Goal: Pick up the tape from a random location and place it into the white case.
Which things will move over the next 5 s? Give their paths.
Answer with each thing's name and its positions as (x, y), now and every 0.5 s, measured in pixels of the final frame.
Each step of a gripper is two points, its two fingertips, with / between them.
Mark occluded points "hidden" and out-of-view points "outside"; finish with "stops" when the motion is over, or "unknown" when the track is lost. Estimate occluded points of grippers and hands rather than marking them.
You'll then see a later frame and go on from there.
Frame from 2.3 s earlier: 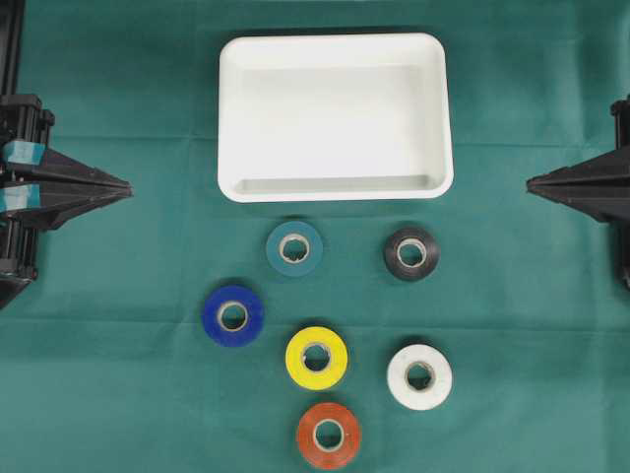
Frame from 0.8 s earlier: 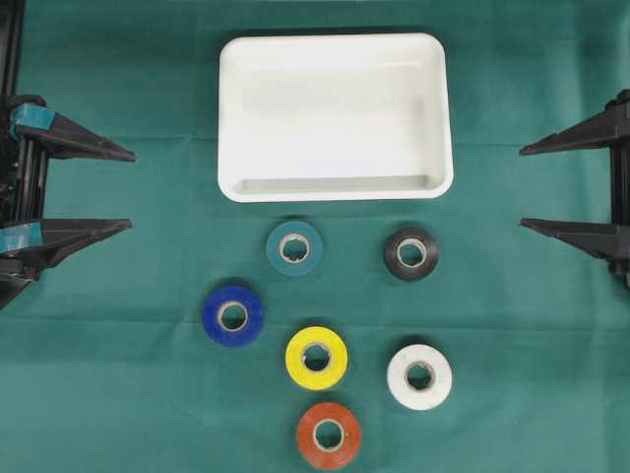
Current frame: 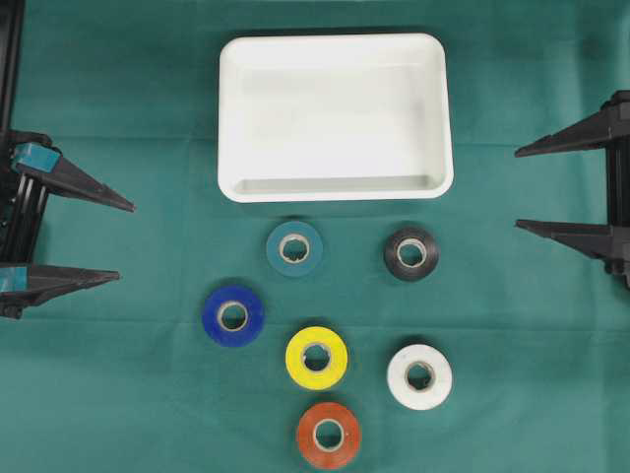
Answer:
robot's left gripper: (136, 199)/(113, 289) (143, 202)/(120, 292) (216, 228)/(194, 318) (340, 266)/(319, 360) (443, 300)/(423, 397) (461, 295)/(444, 391) (472, 309)/(461, 398) (469, 308)/(461, 394) (468, 307)/(460, 394) (468, 308)/(460, 394) (456, 314)/(449, 393)
robot's right gripper: (528, 232)/(522, 144) (527, 233)/(522, 145) (527, 232)/(522, 144) (524, 234)/(518, 146) (520, 235)/(515, 148) (520, 234)/(514, 147) (519, 234)/(514, 147) (519, 234)/(514, 147) (517, 235)/(512, 148) stops

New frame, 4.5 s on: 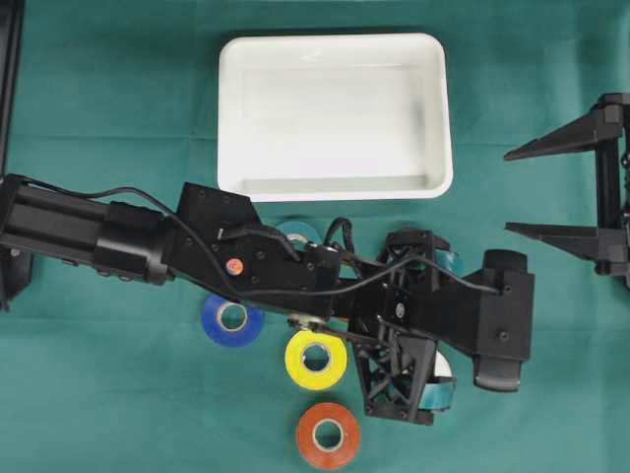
white tape roll: (419, 376) (419, 376) (419, 376) (419, 376) (419, 376) (418, 376) (416, 375) (420, 374) (431, 372) (440, 371) (444, 372)
robot's left gripper: (468, 308)/(460, 394) (456, 314)/(449, 393) (438, 320)/(433, 390) (434, 323)/(429, 390) (430, 324)/(426, 386) (428, 348)/(427, 364) (426, 348)/(425, 364) (433, 346)/(433, 362) (443, 335)/(442, 355) (452, 326)/(450, 348) (455, 328)/(453, 351)

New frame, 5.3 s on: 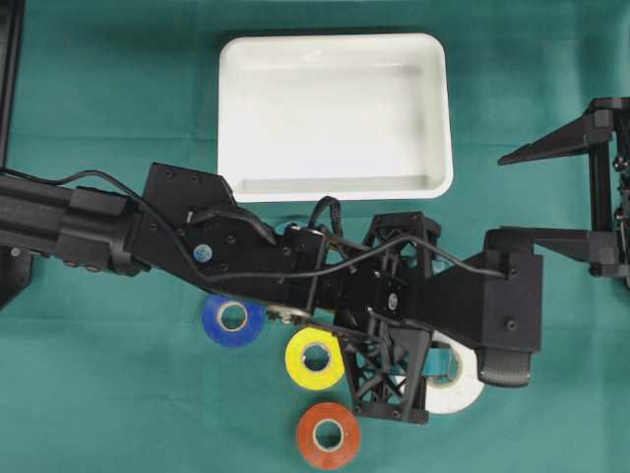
white tape roll: (444, 372) (444, 372) (410, 372) (346, 374) (340, 275) (345, 156) (335, 76) (328, 56) (330, 65) (332, 79) (330, 94)
robot's left gripper: (455, 328)/(453, 351) (455, 328)/(454, 350) (423, 331)/(421, 353) (347, 331)/(345, 353) (355, 277)/(354, 298) (357, 127)/(361, 145) (330, 28)/(338, 44) (325, 20)/(333, 36) (325, 20)/(333, 36) (329, 32)/(336, 48) (327, 70)/(334, 83)

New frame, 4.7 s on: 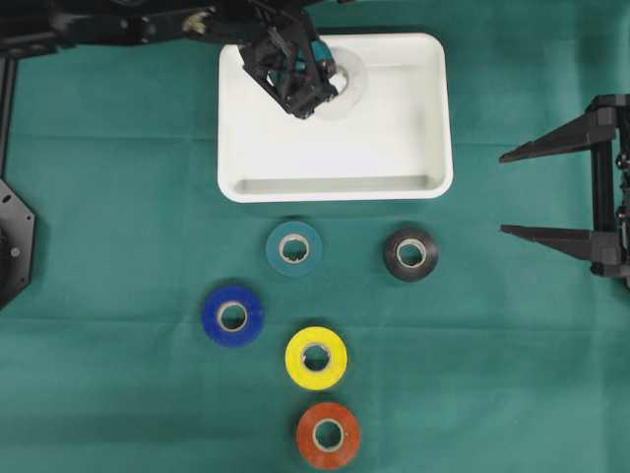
white tape roll: (333, 84) (328, 101) (325, 111) (325, 114) stops
robot's left gripper: (328, 50)/(335, 65) (326, 80)/(333, 92) (323, 87)/(330, 99) (314, 78)/(333, 111) (307, 60)/(335, 109) (306, 35)/(334, 92) (332, 122)/(348, 187) (309, 134)/(320, 203) (203, 122)/(208, 201) (123, 133)/(122, 214) (121, 150)/(120, 226)
robot's right gripper: (511, 237)/(506, 150) (507, 238)/(502, 153) (505, 239)/(500, 153) (505, 239)/(500, 154) (505, 239)/(500, 153) (505, 238)/(500, 152) (505, 237)/(500, 150) (505, 237)/(500, 150) (505, 237)/(500, 150) (505, 237)/(500, 150) (496, 240)/(491, 155)

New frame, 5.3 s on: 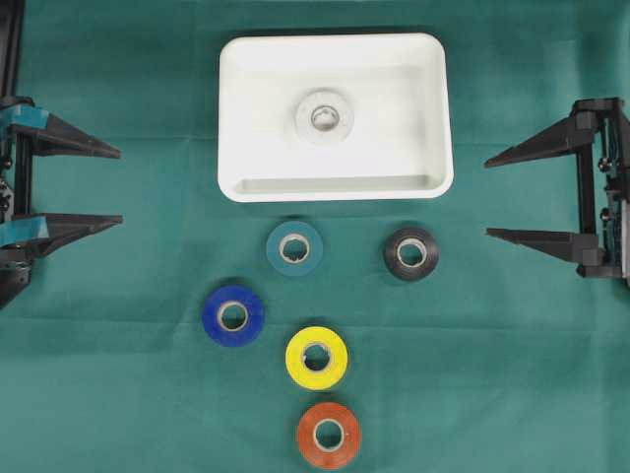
robot's right gripper: (495, 240)/(490, 155) (505, 281)/(490, 197) (483, 284)/(469, 201) (383, 302)/(369, 218) (281, 327)/(268, 243) (217, 356)/(203, 272) (221, 356)/(208, 275) (238, 354)/(232, 278) (239, 357)/(232, 281) stops

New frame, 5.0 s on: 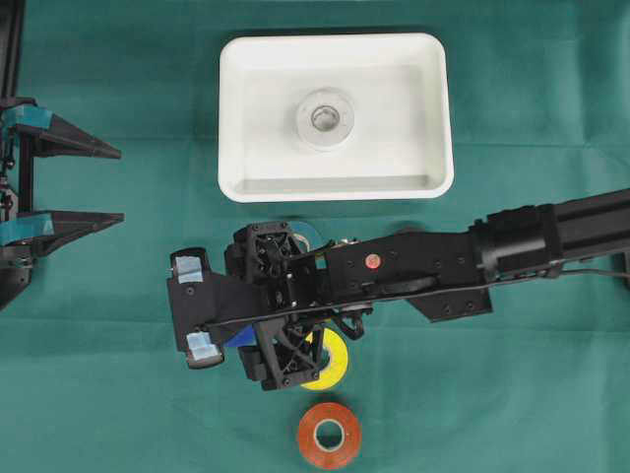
blue tape roll: (232, 315) (232, 315) (232, 315) (232, 315) (232, 316) (233, 317) (230, 311) (223, 300) (220, 285) (220, 277) (220, 277)
robot's right gripper: (239, 358)/(233, 284) (241, 367)/(234, 298) (239, 376)/(233, 311) (239, 379)/(232, 317) (228, 360)/(225, 336) (229, 360)/(226, 336) (229, 355)/(226, 329) (227, 346)/(224, 317) (224, 334)/(221, 301) (225, 328)/(222, 294) (225, 327)/(222, 293)

